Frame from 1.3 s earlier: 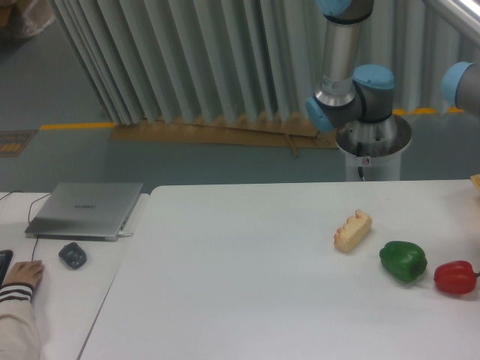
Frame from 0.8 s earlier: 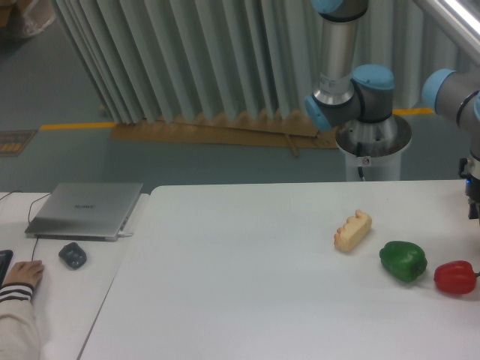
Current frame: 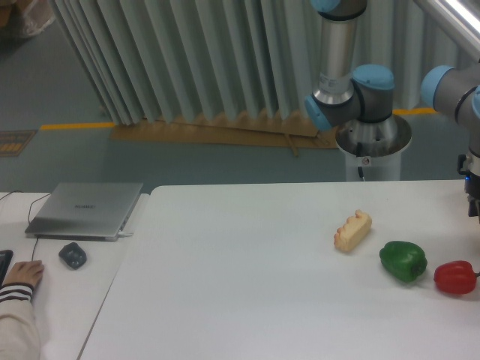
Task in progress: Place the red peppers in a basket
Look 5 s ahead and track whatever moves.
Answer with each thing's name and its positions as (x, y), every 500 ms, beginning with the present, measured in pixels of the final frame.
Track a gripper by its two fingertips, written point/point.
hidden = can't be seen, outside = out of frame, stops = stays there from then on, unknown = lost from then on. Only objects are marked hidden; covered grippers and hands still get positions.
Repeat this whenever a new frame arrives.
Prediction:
red bell pepper: (455, 277) (455, 277) (455, 277) (455, 277) (455, 277) (455, 277) (455, 277) (455, 277) (455, 277) (461, 269) (466, 260)
gripper: outside/(476, 218) outside/(475, 220) outside/(473, 222) outside/(472, 226) (465, 280)/(455, 245) (469, 282)/(459, 247) (472, 287)/(462, 250) (470, 292)/(461, 255) (466, 293)/(459, 265) (466, 291)/(460, 267) (468, 283)/(462, 261)

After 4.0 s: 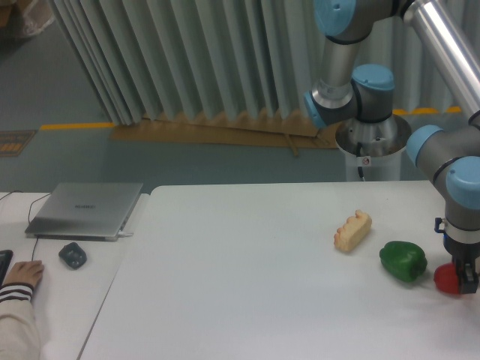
red bell pepper: (455, 277) (461, 269) (466, 260) (472, 251) hidden hidden hidden hidden hidden hidden hidden
gripper: (466, 293)/(459, 265) (466, 291)/(460, 267) (468, 283)/(462, 261) outside/(476, 240) outside outside outside outside outside outside outside

